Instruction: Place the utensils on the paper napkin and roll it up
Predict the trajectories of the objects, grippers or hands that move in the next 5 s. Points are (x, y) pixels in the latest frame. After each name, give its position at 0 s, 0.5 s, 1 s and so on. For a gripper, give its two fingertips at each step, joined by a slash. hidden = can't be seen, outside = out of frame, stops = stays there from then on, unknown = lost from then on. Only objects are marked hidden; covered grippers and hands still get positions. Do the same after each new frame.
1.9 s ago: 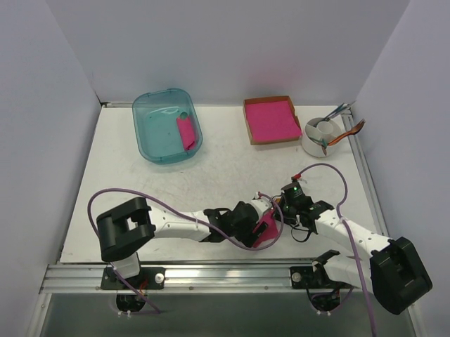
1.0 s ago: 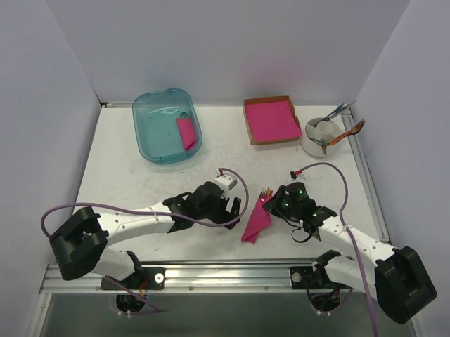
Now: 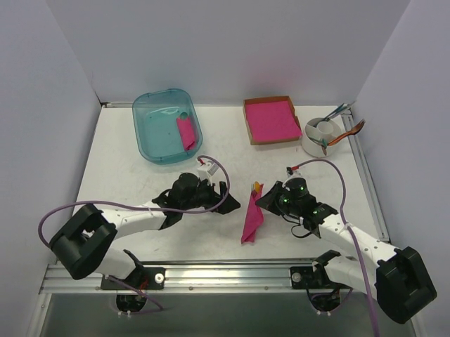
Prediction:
pink paper napkin: (252, 216) (251, 215) (251, 214) (250, 210) (248, 208) (247, 207) (246, 208) (248, 222) (248, 230) stops
orange spoon: (253, 207) (251, 205) (250, 204) (248, 201) (247, 199) (246, 198) (246, 199) (249, 211) (252, 220) stops
metal fork: (250, 208) (249, 206) (248, 206) (246, 202) (245, 200) (244, 199) (244, 200) (246, 212) (247, 220) stops
robot's left gripper: (226, 200)/(240, 204) (237, 206)/(247, 209) (239, 206)/(248, 208) (243, 200)/(251, 203) (248, 197)/(254, 200) (251, 197)/(256, 202) (252, 200)/(256, 203) (249, 211)/(256, 214) (246, 215)/(257, 220) (236, 205)/(251, 212) (241, 206)/(253, 215)
robot's right gripper: (256, 202)/(258, 203) (254, 199)/(255, 200) (253, 199)/(254, 200) (251, 197)/(253, 198) (249, 193)/(250, 194) (247, 191)/(248, 192) (247, 193)/(248, 194) (250, 207)/(252, 208) (254, 217)/(256, 218) stops

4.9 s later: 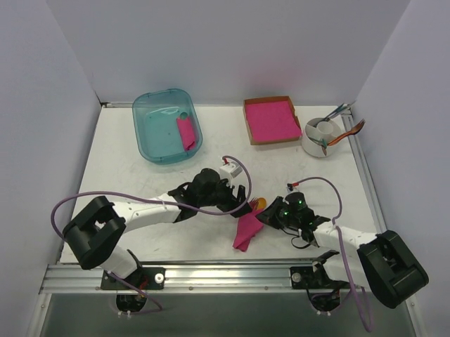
robot's left gripper: (238, 201)/(252, 210) (244, 216)/(255, 225) (246, 222)/(256, 232) (246, 226)/(255, 237) (249, 229)/(251, 231) (250, 234)/(250, 234) (248, 236)/(248, 236) (248, 240)/(248, 240) (251, 242)/(251, 242) stops
robot's right gripper: (256, 216)/(258, 217) (256, 216)/(258, 217) (256, 214)/(260, 217) (257, 209)/(265, 215) (257, 209)/(268, 216) (253, 210)/(267, 219) (249, 209)/(262, 217) (249, 212)/(262, 220) (251, 217)/(261, 222) (247, 221)/(257, 224) (253, 221)/(264, 225)

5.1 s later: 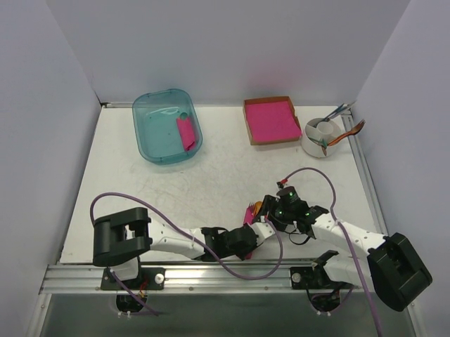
pink paper napkin: (250, 232) (250, 232) (250, 232) (251, 232) (250, 234) (248, 233) (245, 230) (244, 224) (243, 220) (242, 216) (241, 212)
orange spoon: (253, 224) (253, 224) (252, 224) (253, 223) (252, 223) (251, 222) (248, 219) (246, 212) (245, 209) (243, 205) (241, 202)
metal fork: (250, 225) (250, 225) (250, 225) (249, 224) (248, 225) (247, 223) (245, 220) (242, 214) (241, 210) (239, 207) (238, 204)
robot's left gripper: (253, 244)/(253, 244) (253, 244)/(253, 244) (253, 243)/(253, 243) (250, 237)/(258, 248) (229, 206)/(248, 219) (215, 203)/(233, 212) (217, 203)/(235, 211) (220, 201)/(235, 207) (228, 205)/(242, 212) (233, 202)/(245, 211) (240, 201)/(249, 208)
robot's right gripper: (253, 222)/(263, 225) (251, 221)/(260, 223) (252, 221)/(259, 223) (253, 222)/(256, 223) (253, 221)/(256, 222) (253, 218)/(256, 219) (250, 214)/(252, 215) (247, 206)/(249, 207) (245, 203)/(247, 204) (244, 200)/(246, 201) (242, 196)/(244, 197)

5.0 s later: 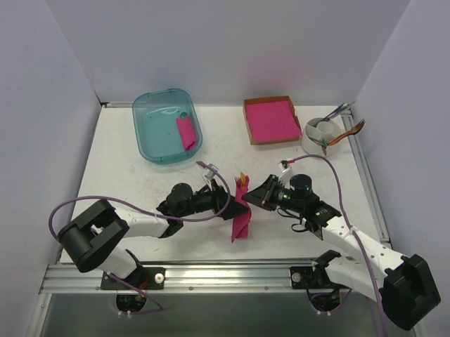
robot's left gripper: (241, 201)/(249, 208) (243, 202)/(250, 209) (245, 202)/(251, 209) (244, 203)/(249, 210) (244, 204)/(247, 209) (245, 211)/(247, 212) (246, 212)/(247, 212) stops
robot's right gripper: (242, 196)/(244, 197) (242, 193)/(243, 194) (240, 192)/(241, 193) (240, 193)/(241, 194) (241, 194)/(242, 195) (242, 197)/(243, 198) (243, 197)/(244, 198) (244, 194)/(255, 198) (241, 191)/(252, 192) (239, 193)/(245, 192) (236, 195)/(244, 193)

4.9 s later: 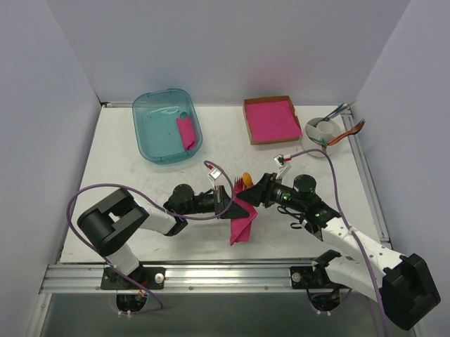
pink paper napkin: (243, 215) (243, 214) (243, 215) (243, 216) (243, 214) (245, 213) (243, 206) (243, 198) (243, 191) (243, 190) (242, 197)
orange spoon: (243, 203) (245, 202) (245, 204) (245, 204) (246, 204) (247, 202) (244, 197) (243, 189) (242, 183) (242, 182) (241, 187)
metal fork: (238, 205) (239, 204) (240, 206) (239, 206) (240, 206) (240, 205) (239, 199) (237, 192) (236, 187) (236, 185) (236, 190)
robot's left gripper: (249, 214)/(249, 214) (250, 213)/(250, 213) (251, 215)/(251, 216) (251, 216)/(251, 216) (252, 212)/(252, 214) (252, 211)/(252, 211) (249, 204)/(249, 204) (250, 195)/(250, 195) (250, 192)/(250, 193) stops
robot's right gripper: (238, 194)/(243, 193) (236, 197)/(240, 196) (236, 195)/(239, 194) (237, 195)/(238, 195) (237, 194)/(238, 194) (236, 194)/(239, 194) (239, 203)/(244, 199) (231, 216)/(240, 213) (230, 215)/(237, 212) (230, 220)/(232, 218) (244, 219)/(251, 214)

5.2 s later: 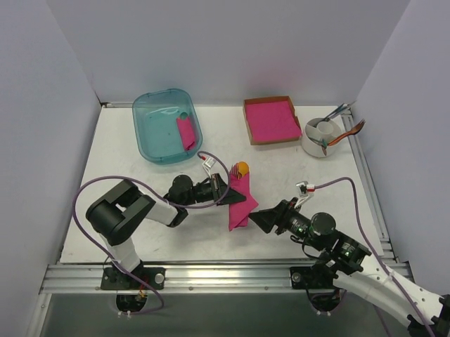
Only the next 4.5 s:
pink paper napkin: (241, 200) (237, 207) stops
orange spoon: (240, 190) (237, 199) stops
robot's left gripper: (245, 197)/(246, 197) (242, 205)/(243, 205) stops
robot's right gripper: (249, 214)/(258, 212) (250, 209)/(261, 209) (242, 210)/(249, 210) (240, 210)/(247, 209) (239, 211)/(246, 211) (235, 213)/(243, 211) (232, 214)/(239, 212) stops

